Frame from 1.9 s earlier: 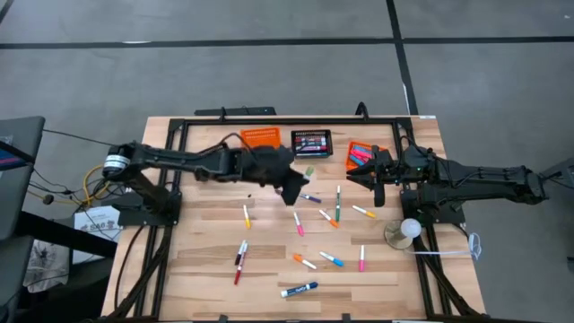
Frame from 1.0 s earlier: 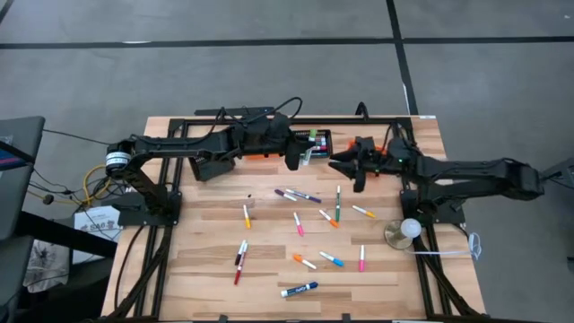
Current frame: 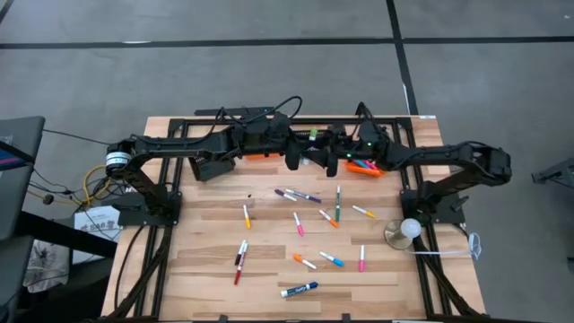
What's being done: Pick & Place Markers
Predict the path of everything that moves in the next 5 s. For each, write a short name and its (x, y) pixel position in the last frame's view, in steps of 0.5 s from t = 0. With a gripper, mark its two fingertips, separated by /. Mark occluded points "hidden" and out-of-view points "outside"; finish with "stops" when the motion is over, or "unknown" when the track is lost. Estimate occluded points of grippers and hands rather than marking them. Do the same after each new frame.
light green marker: (309, 147) (309, 144) (311, 140) (320, 130) (312, 135) (306, 140) (308, 146) (309, 148) stops
robot's left gripper: (314, 139)/(316, 142) (314, 139)/(316, 142) (312, 136)/(316, 144) (295, 145)/(301, 155) (283, 160)/(291, 168) (279, 166)/(286, 173) (265, 159)/(272, 165) (262, 161)/(269, 168) (263, 162)/(270, 169) (263, 161)/(270, 169) (265, 168)/(271, 176)
robot's right gripper: (301, 153)/(302, 143) (302, 148)/(302, 146) (303, 144)/(304, 142) (313, 134)/(314, 132) (317, 134)/(318, 132) (314, 146)/(315, 143) (313, 149)/(313, 146) (314, 150)/(314, 147) (316, 153)/(316, 145) (313, 145)/(314, 136) (321, 167)/(319, 157)

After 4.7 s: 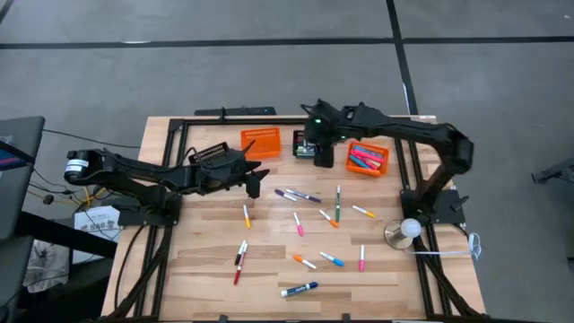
robot's left gripper: (263, 163)/(270, 171) (265, 172)/(271, 179) (266, 174)/(272, 182) (275, 166)/(279, 175) (302, 180)/(305, 191) (308, 205)/(311, 216) (306, 221)/(309, 232) (301, 261)/(304, 275) (298, 285)/(301, 299) (293, 284)/(298, 296) (292, 276)/(299, 288)
robot's right gripper: (313, 148)/(313, 138) (331, 173)/(329, 164) (360, 168)/(360, 159) (376, 169)/(376, 161) (396, 169)/(395, 161) (405, 169)/(403, 161) (404, 170)/(403, 162) (405, 169)/(403, 162) (402, 172)/(401, 164) stops

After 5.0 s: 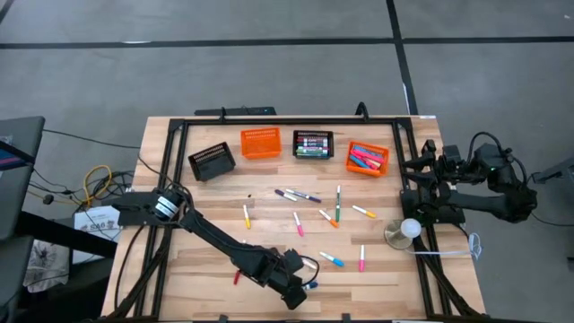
dark blue Expo marker: (300, 289) (300, 289) (300, 289) (300, 289) (297, 284) hidden (291, 275) (291, 275) (292, 275) (297, 272) (308, 269)
robot's left gripper: (292, 276)/(299, 288) (296, 282)/(302, 294) (298, 280)/(304, 292) (301, 287)/(306, 299) (287, 273)/(293, 285) (287, 264)/(293, 276) (288, 263)/(294, 274) (288, 263)/(294, 274) (286, 264)/(292, 274) (286, 270)/(287, 273) (284, 262)/(286, 266)

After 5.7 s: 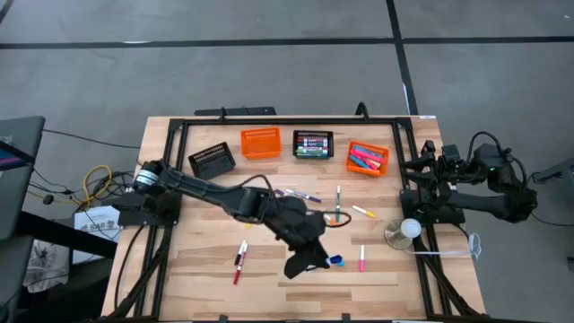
dark blue Expo marker: (324, 264) (324, 252) (323, 207) (317, 153) (312, 128) (316, 137) (313, 140) stops
robot's left gripper: (329, 264)/(328, 268) (330, 250)/(330, 255) (334, 203)/(335, 208) (325, 143)/(326, 147) (323, 129)/(324, 133) (323, 135)/(324, 139) (321, 134)/(321, 137) (319, 138)/(320, 142) (319, 136)/(321, 142) (310, 138)/(313, 145) (268, 194)/(272, 200)

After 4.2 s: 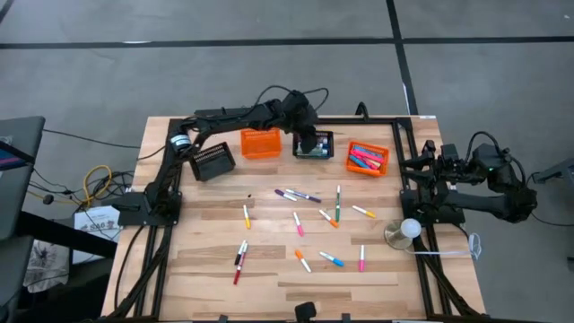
robot's left gripper: (318, 131)/(321, 138) (294, 164)/(297, 171) (261, 216)/(265, 222) (251, 247)/(256, 253) (251, 250)/(256, 255) (254, 248)/(259, 253) (264, 256)/(269, 258) (258, 283)/(265, 287) (239, 282)/(248, 284) (236, 276)/(245, 277) (236, 274)/(245, 275)

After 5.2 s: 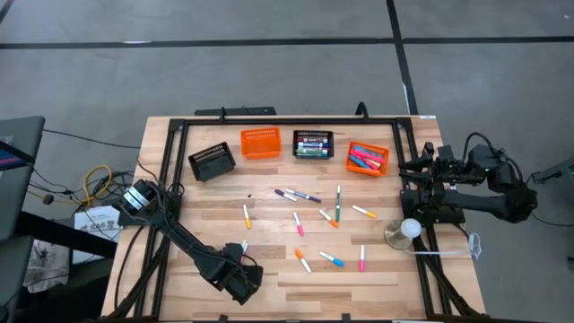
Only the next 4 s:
thin red marker: (240, 264) (240, 264) (240, 264) (240, 264) (241, 264) (242, 264) (251, 256) (274, 231) (286, 204)
robot's left gripper: (235, 275)/(244, 277) (237, 273)/(246, 275) (238, 272)/(247, 273) (238, 272)/(247, 273) (239, 272)/(244, 273) (242, 275)/(245, 275) (252, 269)/(254, 269) (271, 243)/(273, 244) (285, 213)/(286, 214)
robot's right gripper: (398, 174)/(397, 167) (398, 174)/(397, 167) (398, 174)/(397, 167) (398, 174)/(397, 167) (398, 175)/(397, 168) (398, 175)/(397, 168) (398, 174)/(397, 167) (391, 171)/(389, 165) (344, 173)/(343, 165)

